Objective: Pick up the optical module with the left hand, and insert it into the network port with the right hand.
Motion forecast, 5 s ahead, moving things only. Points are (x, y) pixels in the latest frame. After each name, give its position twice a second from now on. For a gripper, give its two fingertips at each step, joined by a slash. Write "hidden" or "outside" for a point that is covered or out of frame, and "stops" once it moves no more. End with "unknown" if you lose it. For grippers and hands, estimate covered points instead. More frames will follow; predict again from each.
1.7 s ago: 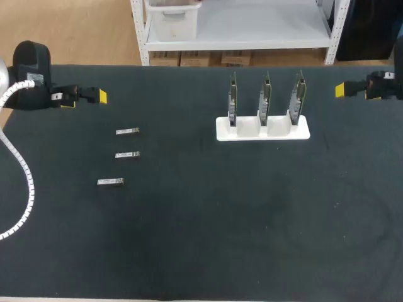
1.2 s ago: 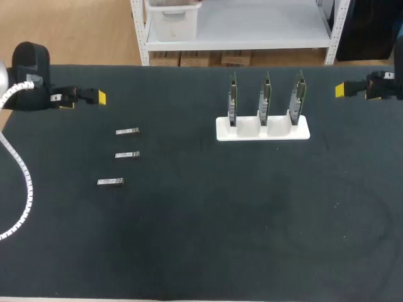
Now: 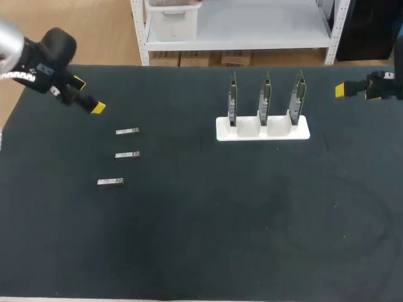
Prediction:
silver optical module: (127, 131) (127, 131) (127, 131) (127, 131) (127, 131) (127, 131) (127, 131) (127, 131) (127, 131) (134, 106) (134, 63)
robot's left gripper: (82, 88)/(100, 108) (94, 95)/(99, 123) (103, 105)/(107, 131) (108, 113)/(110, 139) (116, 119)/(118, 144) (119, 122)/(121, 146) (116, 124)/(119, 148) (116, 128)/(118, 144) (115, 133)/(116, 136) (123, 112)/(124, 114) (126, 62)/(127, 64)

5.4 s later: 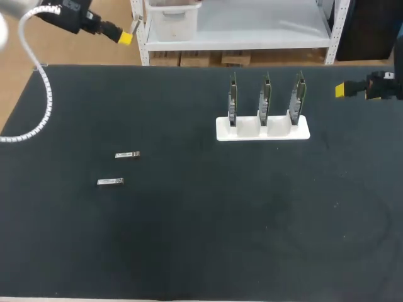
silver optical module: (134, 28) (154, 18) (179, 24) (207, 34) (231, 42) (243, 43) (240, 48) (237, 52) (234, 56) (236, 58) (236, 61)
robot's left gripper: (126, 40)/(129, 41) (145, 30)/(146, 32) (173, 36)/(173, 38) (202, 49)/(203, 52) (231, 54)/(231, 57) (241, 54)/(241, 57) (239, 61)/(239, 64) (234, 62)/(234, 64) (231, 68)/(231, 70) (235, 71)/(235, 74) (234, 73)/(233, 75)

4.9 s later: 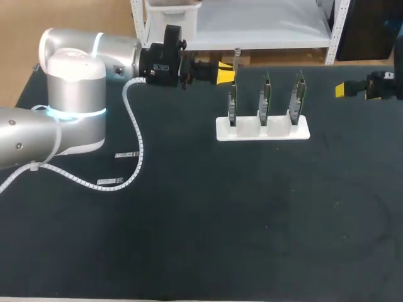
robot's right gripper: (339, 95)/(367, 97) (342, 86)/(369, 80) (322, 72)/(339, 55) (302, 74)/(308, 53) (288, 73)/(286, 55) (270, 67)/(271, 50) (262, 70)/(261, 51) (249, 69)/(248, 50) (243, 67)/(240, 48) (239, 66)/(235, 48) (236, 64)/(232, 46)

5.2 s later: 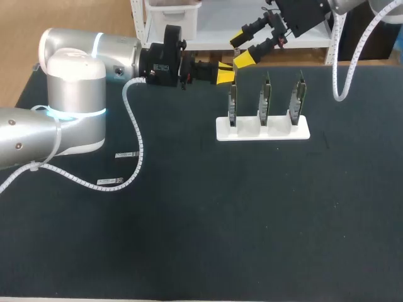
robot's left gripper: (234, 73)/(233, 75) (234, 73)/(233, 75) (233, 72)/(233, 75) (234, 68)/(233, 81) (223, 75)/(222, 97) (221, 89)/(222, 110) (219, 85)/(220, 108) (222, 85)/(222, 108) (224, 85)/(223, 108) stops
robot's right gripper: (236, 64)/(232, 47) (236, 60)/(234, 51) (236, 55)/(236, 53) (238, 54)/(238, 51) (238, 55)/(237, 52) (239, 56)/(238, 53) (241, 57)/(240, 54) (242, 57)/(241, 54) (242, 56)/(241, 53) (243, 57)/(242, 54) (241, 61)/(240, 58)

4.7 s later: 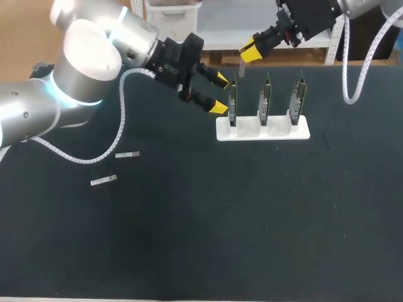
silver optical module: (242, 65) (240, 66) (236, 69) (236, 70) (234, 72) stops
robot's right gripper: (243, 58)/(242, 55) (239, 60)/(238, 57) (236, 62)/(236, 59) (235, 64)/(235, 61) (234, 67)/(234, 64) stops

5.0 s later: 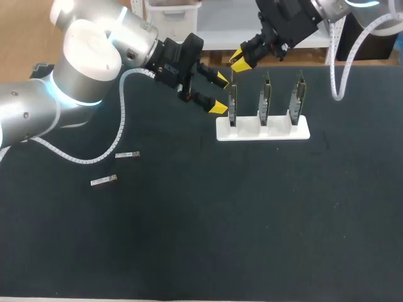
silver optical module: (234, 74) (234, 74) (234, 75) (234, 74) (234, 74) (235, 74) (234, 77) (234, 83) (234, 87) stops
robot's right gripper: (234, 69)/(233, 65) (234, 68)/(233, 65) (235, 70)/(234, 67) (234, 69)/(233, 65) (235, 69)/(234, 65) (235, 68)/(234, 64) (235, 71)/(234, 67) (234, 72)/(233, 68) (234, 72)/(230, 56) (236, 71)/(234, 64) (233, 74)/(233, 74)

